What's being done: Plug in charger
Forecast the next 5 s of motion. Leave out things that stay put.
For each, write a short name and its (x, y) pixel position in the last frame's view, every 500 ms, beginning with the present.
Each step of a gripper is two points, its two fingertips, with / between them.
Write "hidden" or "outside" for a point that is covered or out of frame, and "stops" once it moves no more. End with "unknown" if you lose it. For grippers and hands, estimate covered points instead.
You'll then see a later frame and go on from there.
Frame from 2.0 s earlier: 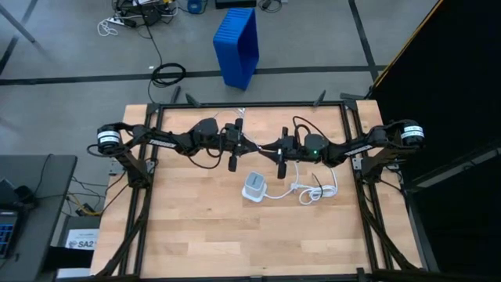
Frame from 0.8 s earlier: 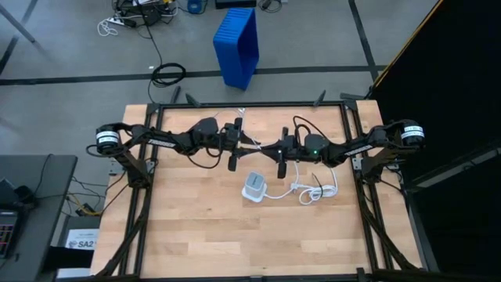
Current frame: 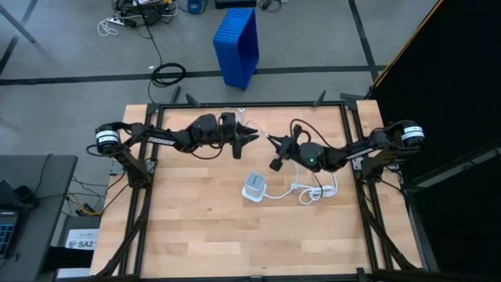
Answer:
robot's right gripper: (268, 137)/(268, 137) (265, 132)/(265, 132) (265, 133)/(265, 133) (266, 132)/(266, 132) (273, 129)/(273, 129) (285, 140)/(287, 136) (276, 147)/(279, 141) (275, 140)/(277, 136) (277, 136)/(280, 131) (275, 139)/(277, 136) (275, 134)/(275, 134)

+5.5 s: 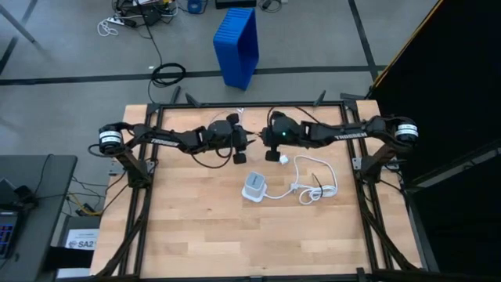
robot's left gripper: (255, 134)/(255, 139) (256, 138)/(257, 143) (263, 147)/(262, 152) (265, 142)/(264, 148) (262, 125)/(264, 130) (260, 130)/(261, 136) (258, 133)/(259, 138) (257, 137)/(257, 139) (257, 136)/(258, 137) (258, 137)/(258, 138) (256, 131)/(256, 131)
robot's right gripper: (259, 134)/(259, 134) (255, 135)/(255, 135) (266, 128)/(266, 128) (260, 122)/(260, 122) (257, 130)/(257, 130) (254, 133)/(254, 133) (257, 136)/(257, 136) (256, 138)/(256, 138) (257, 139)/(257, 139) (256, 139)/(256, 139) (257, 136)/(258, 135)

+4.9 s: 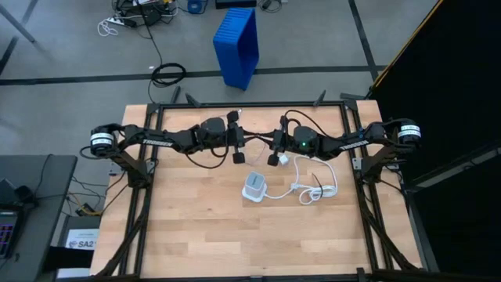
robot's left gripper: (257, 133)/(257, 133) (255, 125)/(255, 125) (256, 123)/(256, 123) (253, 125)/(253, 125) (254, 131)/(254, 131) (254, 131)/(254, 131) (254, 133)/(254, 133) (252, 133)/(253, 136) (250, 132)/(251, 139) (250, 136)/(250, 144) (251, 140)/(251, 141)

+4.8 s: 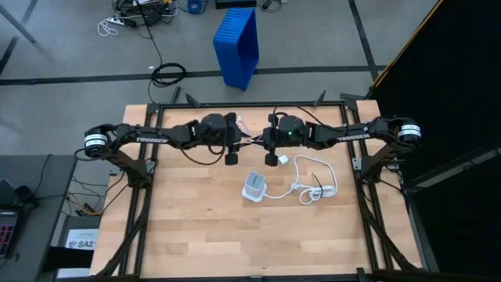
robot's left gripper: (251, 138)/(251, 143) (253, 139)/(253, 139) (252, 140)/(252, 140) (252, 141)/(252, 141) (252, 142)/(252, 142) (249, 136)/(250, 144) (250, 129)/(253, 139) stops

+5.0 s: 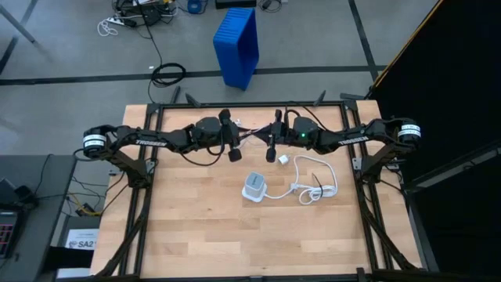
pink charging cable: (247, 133) (247, 133) (246, 134) (246, 135) (246, 135) (246, 136) (243, 140) (240, 145) stops
robot's left gripper: (250, 131)/(251, 133) (251, 134)/(251, 134) (253, 141)/(253, 141) (252, 136)/(253, 141) (252, 138)/(252, 139) (252, 134)/(252, 134) (245, 130)/(245, 130) (245, 135)/(245, 135) stops
robot's right gripper: (251, 133)/(251, 133) (251, 134)/(251, 134) (250, 136)/(250, 136) (250, 136)/(250, 136) (250, 138)/(250, 138) (250, 145)/(250, 140) (262, 154)/(262, 145) (281, 162)/(280, 154) (283, 167)/(281, 156) (282, 166)/(281, 159) (282, 164)/(281, 153)

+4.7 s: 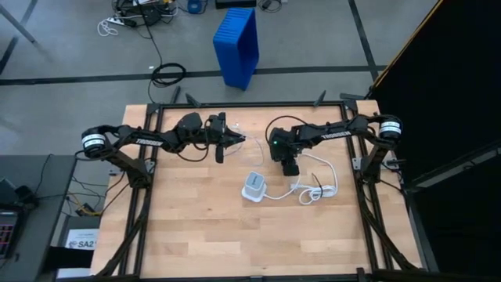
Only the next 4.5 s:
pink charging cable: (240, 146) (240, 146) (240, 146) (239, 136) (240, 133) (243, 137) (245, 140) (249, 142) stops
robot's left gripper: (245, 138)/(245, 138) (245, 138)/(245, 138) (245, 138)/(245, 138) (244, 119)/(244, 120) (244, 97)/(244, 97) (251, 118)/(251, 118) (256, 132)/(256, 132) (263, 139)/(263, 139) stops
robot's right gripper: (282, 163)/(281, 158) (285, 164)/(284, 152) (284, 161)/(283, 155) (279, 154)/(279, 150) (258, 145)/(258, 140) (259, 117)/(260, 112) (260, 140)/(260, 134) (262, 149)/(262, 143) (261, 151)/(261, 145) (253, 152)/(253, 146)

